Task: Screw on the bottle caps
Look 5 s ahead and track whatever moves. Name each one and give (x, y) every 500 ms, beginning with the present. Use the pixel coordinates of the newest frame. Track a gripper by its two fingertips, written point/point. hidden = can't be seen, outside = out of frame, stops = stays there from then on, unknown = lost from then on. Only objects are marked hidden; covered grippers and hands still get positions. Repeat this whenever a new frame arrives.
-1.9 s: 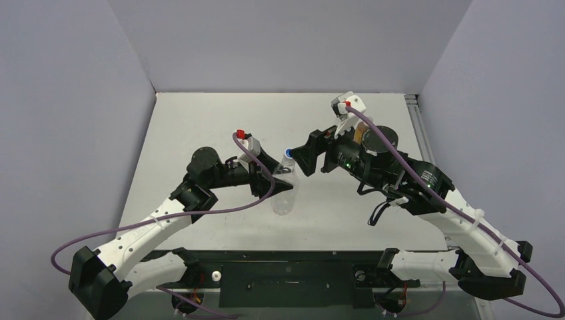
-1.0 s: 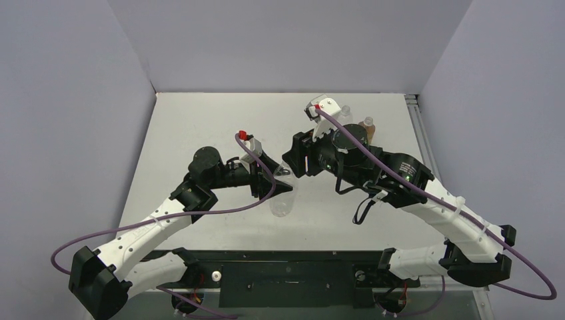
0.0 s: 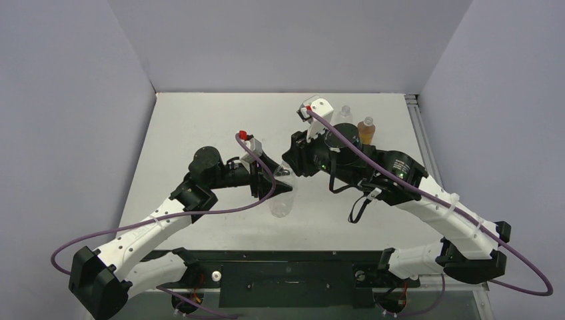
clear plastic bottle: (282, 187) (282, 188) (282, 187) (281, 175) (279, 164) (279, 160) (278, 163) (277, 164) (278, 167) (280, 175) (281, 184)
robot's left gripper: (290, 174)/(292, 185) (288, 176)/(290, 187) (288, 173)/(291, 184) (283, 162)/(289, 171) (279, 151)/(287, 159) (281, 150)/(289, 158) (278, 150)/(286, 158) (275, 156)/(283, 165) (278, 155)/(286, 164) (280, 151)/(287, 159) (287, 169)/(291, 179)
robot's right gripper: (285, 155)/(291, 152) (284, 158)/(289, 155) (283, 157)/(289, 154) (280, 144)/(286, 143) (279, 133)/(286, 133) (281, 133)/(288, 133) (279, 137)/(286, 136) (275, 145)/(281, 143) (273, 144)/(285, 142) (272, 143)/(297, 140) (284, 154)/(303, 141)

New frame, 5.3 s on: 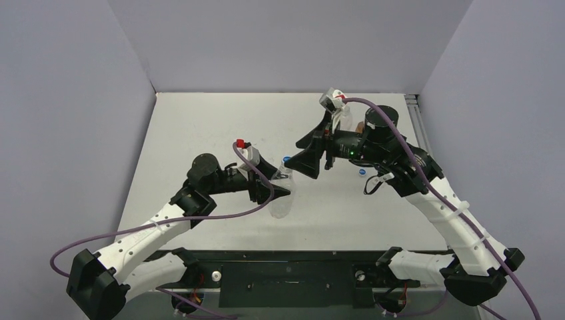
clear plastic bottle: (282, 189) (282, 192) (282, 193) (282, 192) (282, 192) (285, 189) (287, 171) (285, 151) (285, 150) (284, 153) (286, 163)
robot's left gripper: (288, 177)/(290, 188) (289, 180)/(290, 191) (289, 181)/(289, 192) (288, 180)/(289, 191) (288, 180)/(289, 191) (292, 176)/(293, 186) (289, 158)/(293, 167) (288, 140)/(297, 148) (288, 141)/(297, 149) (287, 148)/(295, 156) (292, 160)/(297, 169)
robot's right gripper: (286, 162)/(295, 147) (277, 169)/(279, 156) (277, 165)/(280, 153) (277, 167)/(280, 159) (279, 164)/(280, 160) (280, 157)/(282, 152) (277, 140)/(282, 137) (284, 122)/(291, 122) (282, 125)/(294, 124) (276, 130)/(303, 128) (286, 146)/(307, 136)

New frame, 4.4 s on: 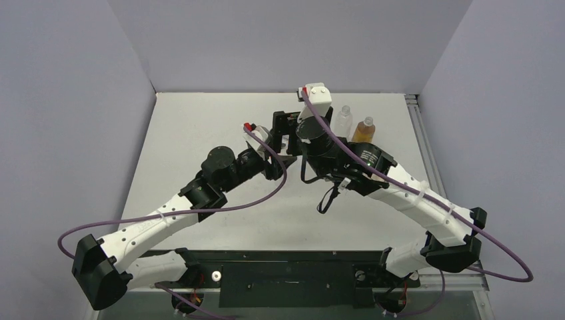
clear plastic bottle: (283, 151) (285, 162) (287, 173) (289, 179) (289, 178) (288, 178) (286, 183) (286, 186) (284, 172) (282, 155) (281, 150)
robot's left gripper: (287, 146)/(295, 155) (291, 158)/(297, 168) (293, 166)/(297, 177) (293, 166)/(297, 177) (293, 166)/(296, 177) (292, 165)/(296, 175) (293, 169)/(296, 180) (294, 174)/(295, 184) (287, 159)/(292, 168) (284, 148)/(292, 155) (284, 145)/(292, 153)
robot's right gripper: (273, 131)/(301, 128) (286, 144)/(308, 135) (288, 148)/(299, 141) (286, 146)/(291, 142) (286, 146)/(290, 143) (286, 146)/(289, 143) (286, 150)/(290, 147) (285, 154)/(289, 150) (281, 140)/(287, 138) (281, 128)/(288, 127) (281, 129)/(290, 129)

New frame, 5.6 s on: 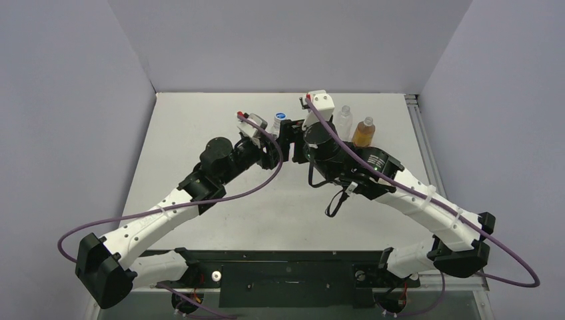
clear plastic bottle: (278, 140) (284, 154) (289, 172) (290, 176) (289, 178) (289, 178) (291, 173) (296, 152) (297, 151) (297, 155) (291, 179)
blue bottle cap: (280, 116) (285, 123) hidden hidden hidden (291, 144) hidden hidden hidden (299, 128) (297, 146)
robot's left gripper: (279, 137)/(287, 144) (287, 148)/(293, 157) (293, 160)/(297, 170) (294, 163)/(298, 174) (295, 164)/(298, 175) (294, 165)/(298, 175) (296, 159)/(300, 169) (299, 143)/(307, 151) (300, 137)/(309, 145) (296, 148)/(303, 157) (298, 170)/(299, 181)
robot's right gripper: (278, 141)/(300, 138) (293, 138)/(314, 129) (279, 138)/(296, 128) (281, 143)/(294, 135) (287, 142)/(296, 137) (287, 146)/(293, 142) (290, 140)/(296, 138) (298, 123)/(305, 123) (296, 119)/(322, 121) (292, 139)/(316, 130) (293, 153)/(302, 140)

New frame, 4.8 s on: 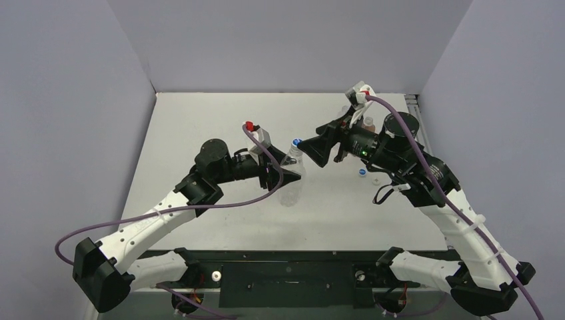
clear plastic bottle: (291, 174) (291, 187) (293, 188) (298, 172) (299, 152) (295, 149) (293, 162) (291, 185) (290, 191) (291, 191) (294, 176)
blue bottle cap: (297, 142) (297, 154) (297, 155) hidden hidden hidden (297, 133) (294, 152) (294, 157) (294, 156) hidden
robot's left gripper: (297, 163)/(300, 173) (299, 176)/(299, 187) (299, 177)/(299, 188) (300, 158)/(305, 168) (300, 141)/(309, 148) (295, 138)/(303, 145) (296, 148)/(301, 158) (298, 175)/(298, 187) (298, 178)/(296, 190) (299, 179)/(297, 190) (299, 164)/(302, 174)
robot's right gripper: (299, 143)/(314, 132) (289, 162)/(294, 150) (290, 158)/(292, 153) (294, 139)/(299, 136) (298, 120)/(305, 119) (287, 123)/(314, 122) (298, 132)/(321, 126) (294, 154)/(301, 141) (290, 160)/(293, 150) (290, 158)/(291, 153) (292, 143)/(297, 140)

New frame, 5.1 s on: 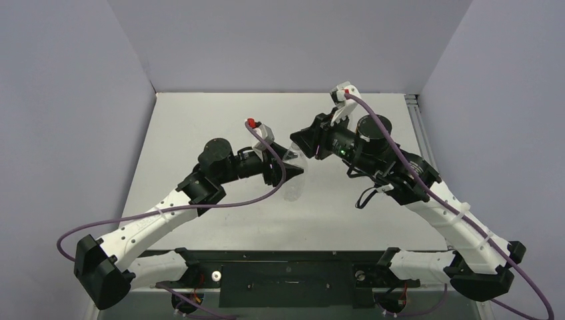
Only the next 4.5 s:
clear plastic bottle: (295, 171) (294, 156) (293, 166) (292, 180) (291, 194) (290, 196) (292, 193) (294, 186) (299, 162) (292, 152)
blue bottle cap: hidden hidden hidden hidden hidden (300, 160) (301, 158) (301, 156) hidden (298, 124)
robot's left gripper: (298, 156)/(302, 166) (295, 146)/(303, 155) (298, 157)/(303, 167) (300, 177)/(300, 189) (300, 184)/(298, 195) (301, 183)/(298, 195) (302, 182)/(299, 193) (302, 175)/(302, 185) (300, 150)/(308, 159) (291, 140)/(300, 148)
robot's right gripper: (293, 136)/(298, 134) (296, 126)/(303, 126) (301, 128)/(326, 124) (303, 151)/(316, 136) (296, 157)/(301, 145) (296, 161)/(298, 152) (296, 163)/(298, 156) (297, 154)/(300, 150) (300, 131)/(307, 131) (293, 129)/(318, 130)

